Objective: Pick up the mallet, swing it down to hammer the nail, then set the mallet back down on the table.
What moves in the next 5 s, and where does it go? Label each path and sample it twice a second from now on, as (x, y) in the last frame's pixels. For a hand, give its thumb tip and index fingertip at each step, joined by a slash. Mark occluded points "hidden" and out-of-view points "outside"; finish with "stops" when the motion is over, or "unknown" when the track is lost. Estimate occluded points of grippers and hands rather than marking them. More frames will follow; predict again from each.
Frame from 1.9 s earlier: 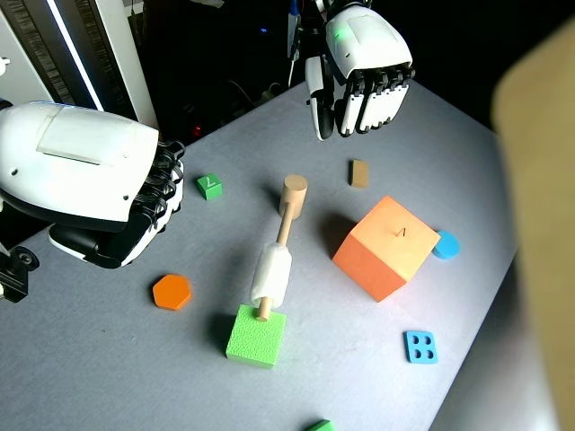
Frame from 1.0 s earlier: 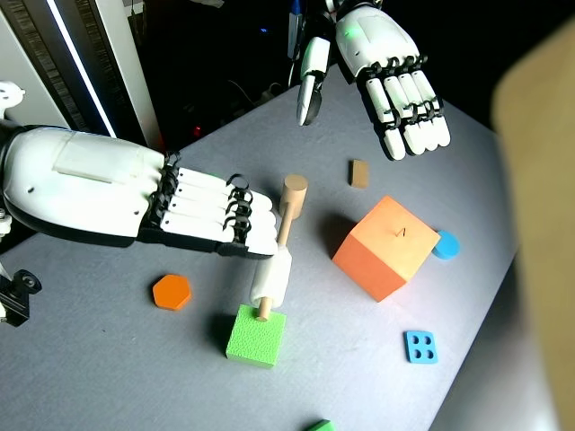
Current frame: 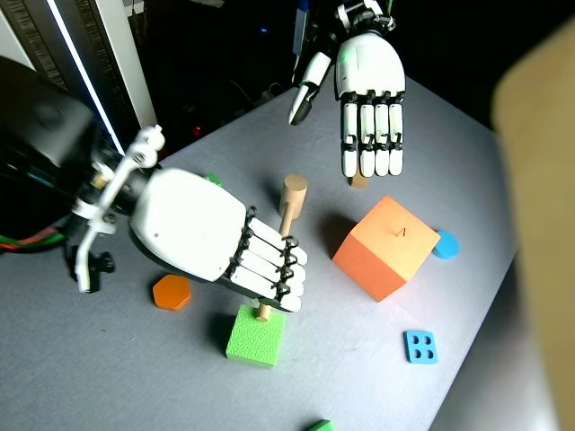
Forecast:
wooden mallet with white grip: (279, 249) (279, 249) (279, 249) (279, 249) (279, 249) (279, 249) (277, 248) (274, 246) (274, 242) (251, 240) (268, 240)
left robot hand: (238, 220)/(304, 258) (265, 232)/(328, 263) (270, 237)/(332, 269) (274, 241)/(334, 273) (276, 243)/(332, 275) (276, 244)/(327, 278) (276, 246)/(312, 276) (275, 247)/(292, 269) (273, 243)/(279, 258) (254, 236)/(255, 256) (272, 232)/(273, 256)
right robot hand: (293, 123)/(349, 175) (291, 140)/(348, 191) (303, 150)/(361, 199) (309, 159)/(368, 207) (313, 165)/(374, 212) stops

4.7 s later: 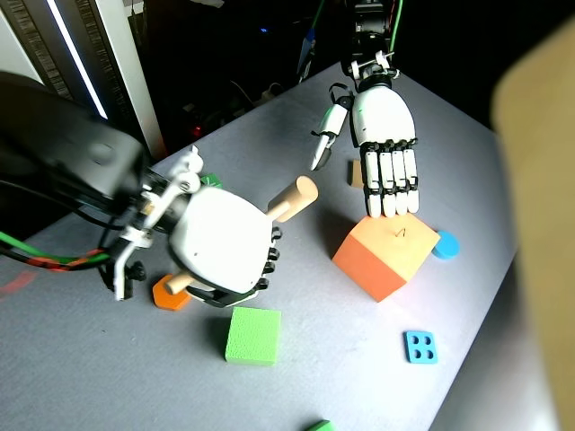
wooden mallet with white grip: (242, 239) (285, 241) (329, 242) (372, 244) (333, 253) (291, 255) (245, 240) (232, 238) (252, 212) (259, 207) (266, 222)
small dark nail: (403, 232) hidden hidden hidden hidden (394, 239) stops
left robot hand: (246, 233)/(245, 256) (289, 231)/(291, 256) (332, 229)/(336, 255) (375, 226)/(382, 255) (330, 240)/(332, 271) (286, 247)/(283, 280) (249, 232)/(244, 264) (238, 230)/(233, 258) (260, 209)/(255, 233) (265, 206)/(262, 229) (268, 217)/(279, 240)
right robot hand: (314, 170)/(375, 215) (314, 170)/(375, 215) (314, 170)/(375, 215) (314, 170)/(375, 215) (314, 170)/(375, 215) (314, 170)/(375, 216) (317, 169)/(378, 216) (320, 157)/(385, 206) (306, 142)/(368, 197) (306, 138)/(370, 192) (302, 137)/(366, 193)

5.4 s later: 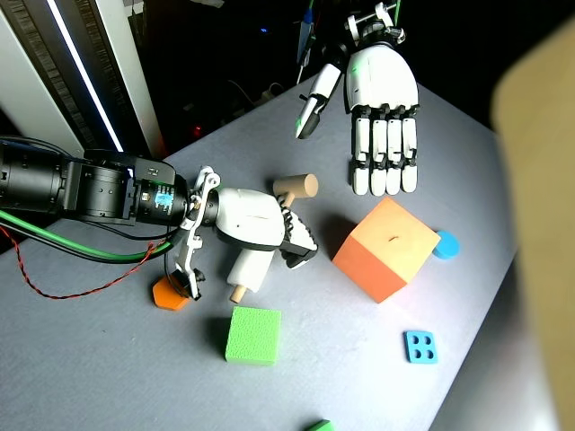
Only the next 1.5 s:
left robot hand: (271, 213)/(304, 239) (265, 207)/(307, 233) (253, 200)/(301, 229) (241, 195)/(288, 229)
right robot hand: (298, 137)/(360, 194) (298, 138)/(361, 195) (296, 137)/(356, 194) (293, 136)/(349, 194)

